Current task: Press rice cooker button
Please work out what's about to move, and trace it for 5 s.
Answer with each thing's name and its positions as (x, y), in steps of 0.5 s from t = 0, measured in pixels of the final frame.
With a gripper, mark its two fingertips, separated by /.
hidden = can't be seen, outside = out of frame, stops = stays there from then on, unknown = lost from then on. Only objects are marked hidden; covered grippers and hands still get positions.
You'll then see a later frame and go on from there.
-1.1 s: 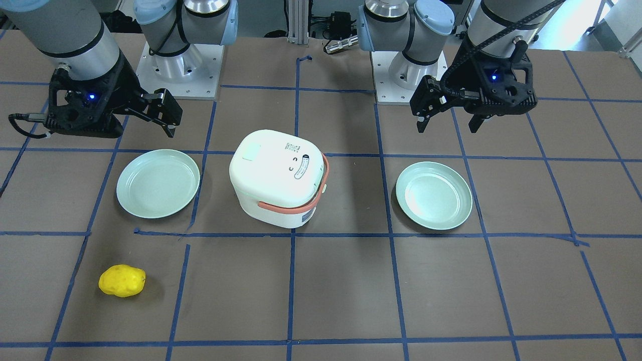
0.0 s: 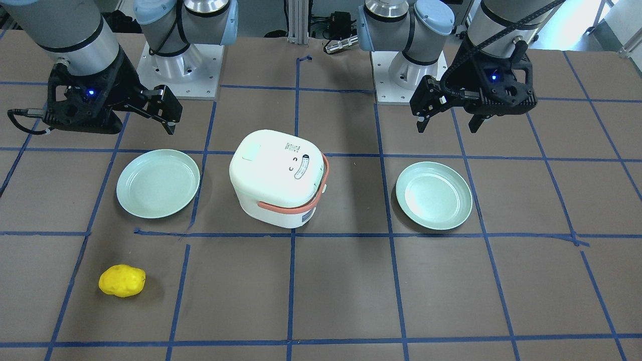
white rice cooker lid: (278, 165) (278, 165) (278, 165) (278, 165) (278, 165) (278, 165) (278, 165) (281, 163) (290, 157) (298, 152) (305, 149)
robot's right gripper: (169, 128)/(117, 122) (170, 128)/(119, 122) (181, 129)/(161, 126) (213, 131)/(213, 131) (234, 140)/(234, 140) (242, 141)/(242, 141) (246, 143)/(246, 143) (246, 144)/(246, 144) (245, 149)/(245, 149) (245, 153)/(212, 146) (204, 151)/(152, 143)

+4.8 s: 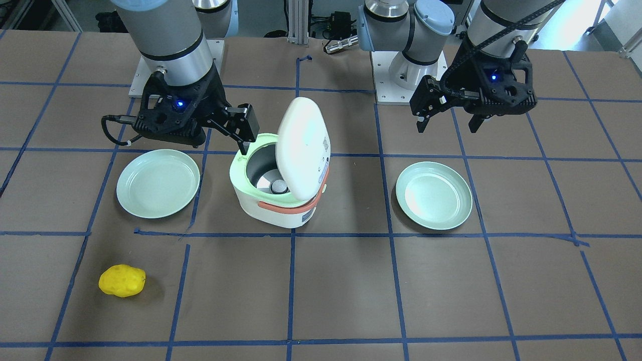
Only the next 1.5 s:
robot's right gripper: (227, 153)/(178, 143) (165, 140)/(111, 134) (139, 133)/(84, 125) (143, 133)/(90, 123)

